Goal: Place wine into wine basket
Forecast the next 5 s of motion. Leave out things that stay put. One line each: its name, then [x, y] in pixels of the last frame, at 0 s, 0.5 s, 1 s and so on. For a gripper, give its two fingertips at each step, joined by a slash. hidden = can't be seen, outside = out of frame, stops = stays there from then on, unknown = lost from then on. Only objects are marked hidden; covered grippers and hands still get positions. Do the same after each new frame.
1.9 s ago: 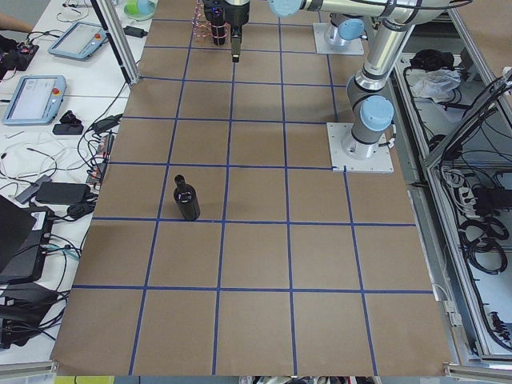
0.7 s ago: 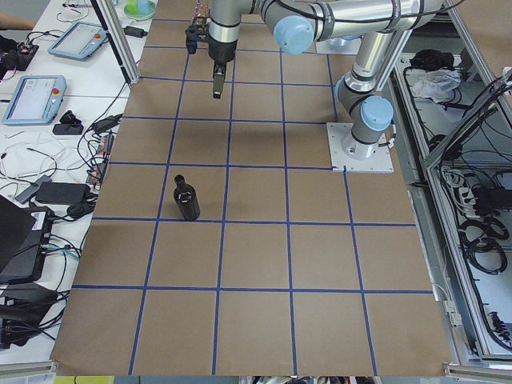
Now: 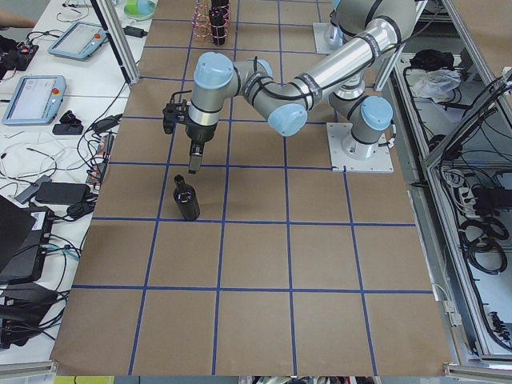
dark wine bottle: [186, 200] [186, 200] [186, 200] [186, 200] [186, 200] [186, 200] [188, 182] [200, 140] [217, 117] [234, 99] [245, 92]
robot's left gripper: [192, 173]/[194, 150] [182, 193]/[184, 169] [178, 200]/[180, 176] [177, 199]/[179, 176] [177, 195]/[178, 178] [177, 191]/[178, 183] [176, 170]/[177, 162] [187, 125]/[187, 118] [209, 96]/[207, 91] [226, 76]/[223, 72] [244, 77]/[239, 73]

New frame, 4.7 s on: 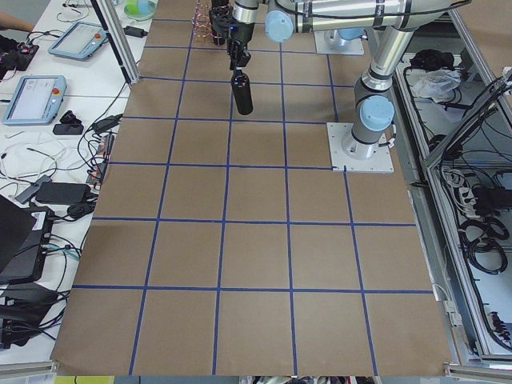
dark wine bottle: [242, 91] [247, 92] [253, 93] [258, 95] [258, 96] [259, 98] [259, 99] [259, 100] [259, 100] [265, 100] [268, 99]
robot's left gripper: [236, 75]/[232, 71] [247, 79]/[242, 75] [253, 82]/[248, 78] [254, 82]/[249, 79] [253, 84]/[248, 80] [254, 86]/[249, 82] [255, 87]/[250, 83] [255, 87]/[250, 83] [255, 87]/[250, 84] [257, 87]/[249, 82] [258, 87]/[247, 80]

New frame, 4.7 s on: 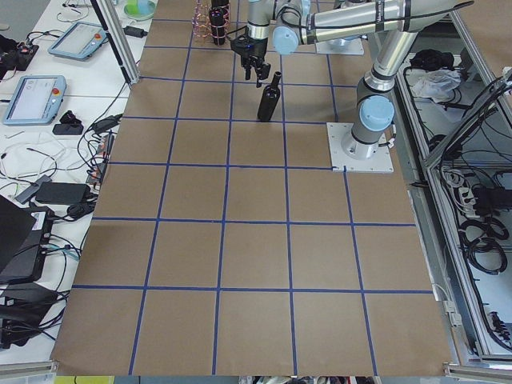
robot's left gripper: [258, 88]/[248, 81] [256, 85]/[245, 77] [247, 82]/[239, 71] [232, 88]/[230, 73] [221, 75]/[224, 57] [222, 71]/[227, 55] [222, 78]/[227, 61] [225, 99]/[229, 80] [228, 104]/[231, 85] stops
robot's right gripper: outside outside outside outside [238, 5]/outside [247, 28]/[246, 15] [252, 33]/[250, 20] [257, 44]/[253, 32] [265, 60]/[264, 47] [268, 72]/[267, 59] [265, 80]/[264, 66]

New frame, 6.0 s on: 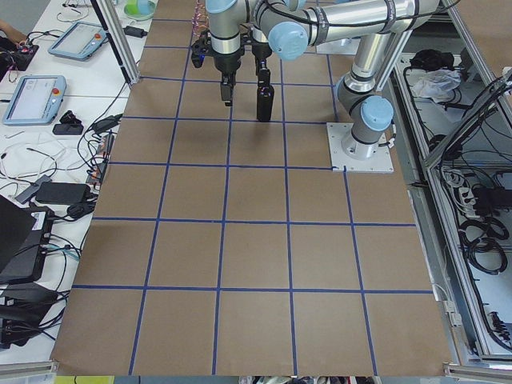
dark wine bottle: [265, 98] [265, 98] [265, 98] [265, 98] [266, 99] [266, 97] [263, 91] [261, 84] hidden hidden hidden
robot's right gripper: [260, 85]/[258, 75] [261, 85]/[259, 76] [263, 86]/[261, 77] [265, 86]/[263, 78] [265, 86]/[264, 81] [266, 87]/[266, 82] [266, 86]/[265, 82] [260, 73]/[258, 69] [248, 48]/[246, 44] [240, 15]/[238, 11] outside

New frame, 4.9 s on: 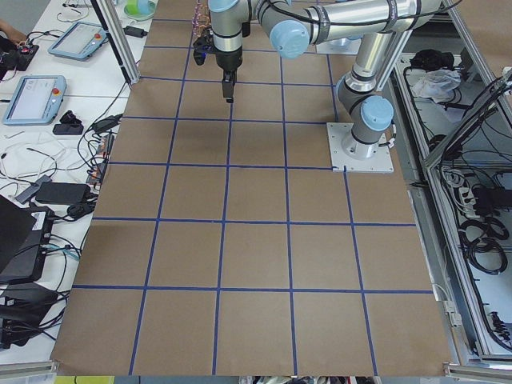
robot's left gripper: [230, 102]/[233, 82] [230, 99]/[233, 80] [231, 98]/[233, 78] [230, 90]/[233, 71] [231, 81]/[233, 63] [231, 64]/[231, 47] [234, 59]/[234, 43] [233, 59]/[233, 43] stops

